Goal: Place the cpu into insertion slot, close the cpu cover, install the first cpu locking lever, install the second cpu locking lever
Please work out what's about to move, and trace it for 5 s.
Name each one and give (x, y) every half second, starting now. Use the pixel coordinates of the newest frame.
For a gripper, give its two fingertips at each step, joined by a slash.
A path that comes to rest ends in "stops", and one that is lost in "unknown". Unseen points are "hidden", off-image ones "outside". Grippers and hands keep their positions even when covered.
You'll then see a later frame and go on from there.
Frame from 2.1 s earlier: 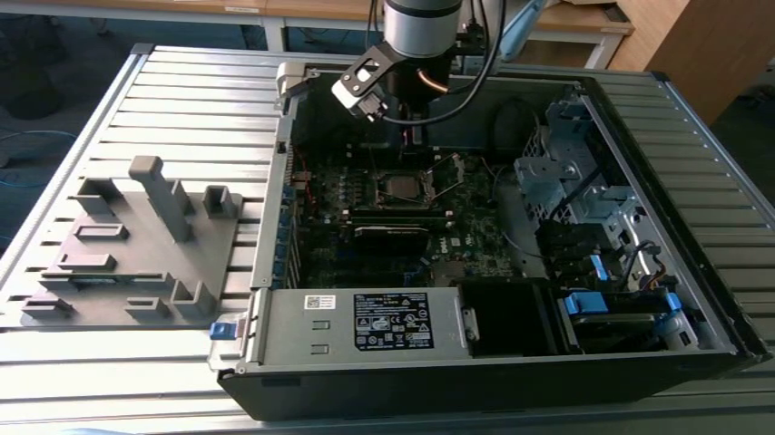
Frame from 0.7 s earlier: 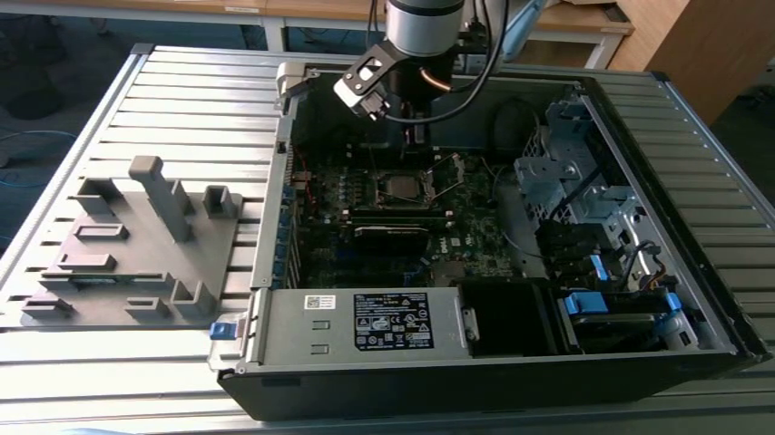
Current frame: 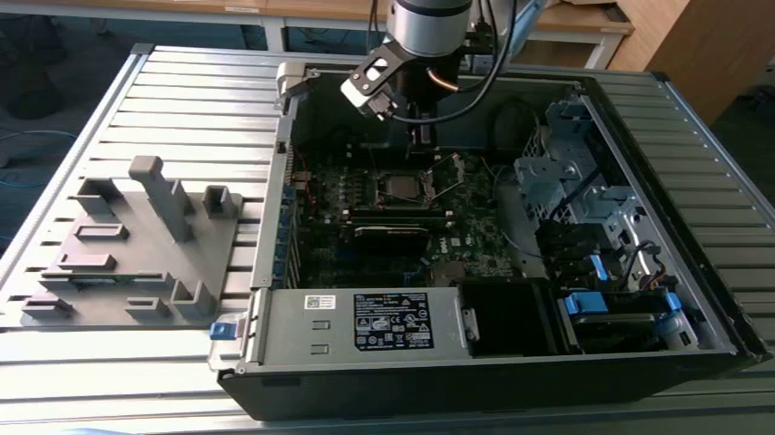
gripper: (417, 162)/(417, 162) (422, 162)/(422, 162) (427, 162)/(427, 161) (427, 161)/(427, 160) (428, 160)/(428, 159) (429, 160)/(429, 159) (432, 160)/(432, 160) (434, 160)/(434, 160) stops

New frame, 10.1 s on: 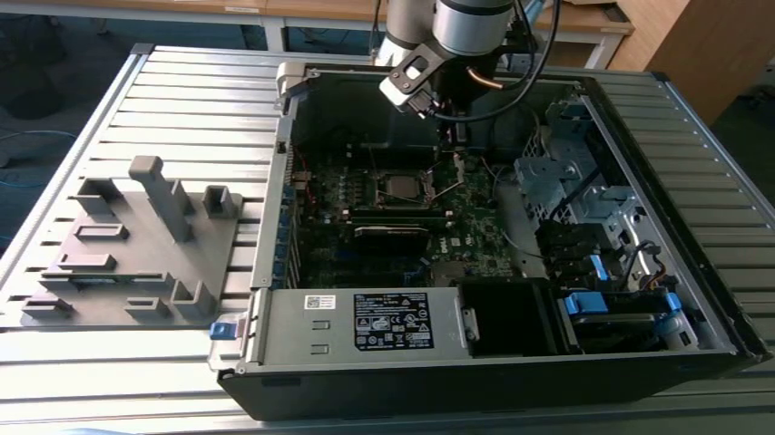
gripper: (445, 160)/(445, 159) (445, 160)/(445, 159) (446, 160)/(446, 159) (450, 160)/(450, 159) (455, 160)/(455, 159) (461, 160)/(461, 160) (468, 160)/(467, 160) (474, 160)/(473, 160) stops

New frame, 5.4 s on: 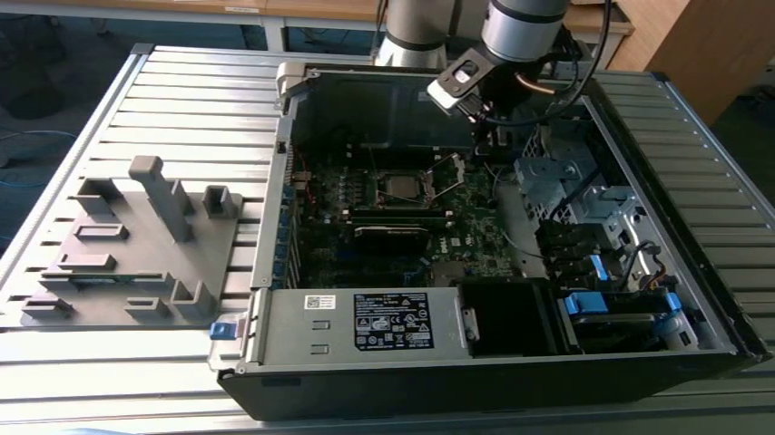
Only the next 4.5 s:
gripper: (476, 161)/(476, 161) (477, 161)/(477, 161) (478, 162)/(477, 161) (478, 162)/(478, 162) (477, 164)/(477, 164) (476, 168)/(476, 167) (476, 168)/(476, 168) (475, 169)/(474, 168) (469, 170)/(469, 169) (460, 170)/(460, 170)

